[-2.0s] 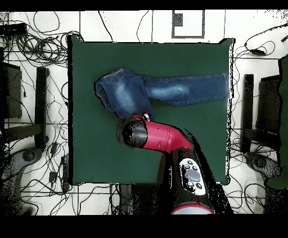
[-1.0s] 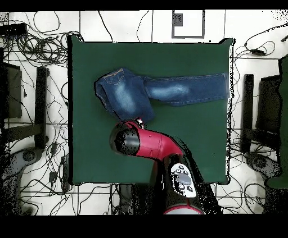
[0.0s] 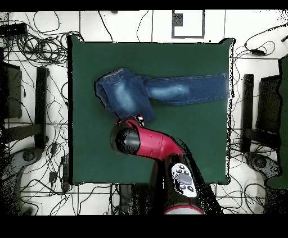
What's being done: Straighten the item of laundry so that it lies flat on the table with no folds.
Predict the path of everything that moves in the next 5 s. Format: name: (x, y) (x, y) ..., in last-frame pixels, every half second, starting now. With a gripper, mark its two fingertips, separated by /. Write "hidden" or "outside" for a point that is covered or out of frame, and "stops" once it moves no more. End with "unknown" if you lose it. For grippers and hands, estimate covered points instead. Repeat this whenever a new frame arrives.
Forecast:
gripper: (129, 118)/(138, 115) (129, 117)/(138, 115) (129, 117)/(138, 114) (128, 116)/(137, 114) (128, 116)/(137, 114) (128, 120)/(136, 118) (127, 123)/(135, 121) (123, 123)/(131, 121) (121, 120)/(129, 118) stops

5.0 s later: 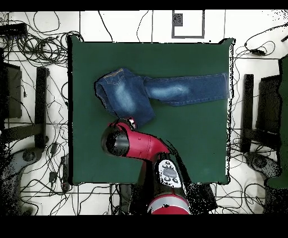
gripper: (122, 120)/(130, 118) (122, 121)/(130, 119) (122, 122)/(130, 119) (122, 124)/(130, 121) (122, 126)/(130, 124) (122, 127)/(130, 125) (126, 126)/(126, 126) (126, 129)/(126, 129) (126, 130)/(126, 130) (126, 130)/(126, 130) (122, 131)/(128, 129)

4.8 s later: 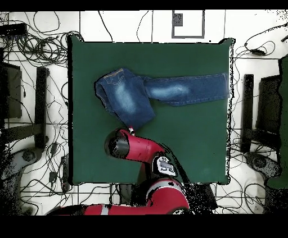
gripper: (125, 130)/(126, 130) (120, 131)/(128, 129) (120, 131)/(128, 129) (120, 131)/(127, 129) (118, 135)/(126, 132) (119, 136)/(127, 133) (120, 135)/(128, 133) (124, 132)/(132, 130) (130, 127)/(138, 125) (130, 121)/(139, 119) (134, 113)/(143, 112)

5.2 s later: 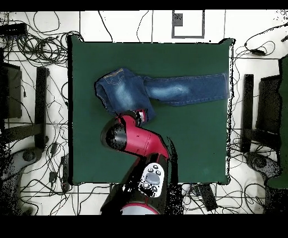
gripper: (136, 109)/(145, 108) (137, 109)/(146, 108) (139, 111)/(148, 110) (138, 112)/(146, 112) (138, 112)/(146, 112) (137, 117)/(146, 116) (136, 121)/(145, 120) (136, 121)/(144, 120) (132, 122)/(140, 121) (127, 125)/(135, 125) (126, 124)/(135, 123)

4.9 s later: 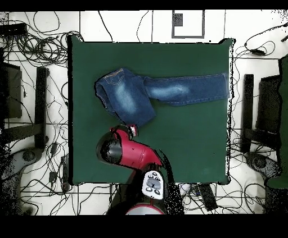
gripper: (126, 125)/(134, 124) (128, 121)/(136, 121) (130, 123)/(138, 122) (130, 125)/(138, 124) (124, 126)/(132, 125) (121, 126)/(129, 125) (127, 126)/(136, 125) (129, 129)/(137, 129) (130, 129)/(138, 128) stops

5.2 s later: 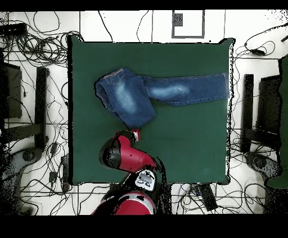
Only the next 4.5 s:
gripper: (131, 128)/(139, 128) (135, 128)/(143, 127) (146, 124)/(146, 124) (149, 123)/(149, 123) (147, 123)/(147, 123) (137, 133)/(137, 133) (140, 119)/(140, 119) (146, 110)/(146, 110) (143, 114)/(143, 114) (144, 102)/(144, 102)

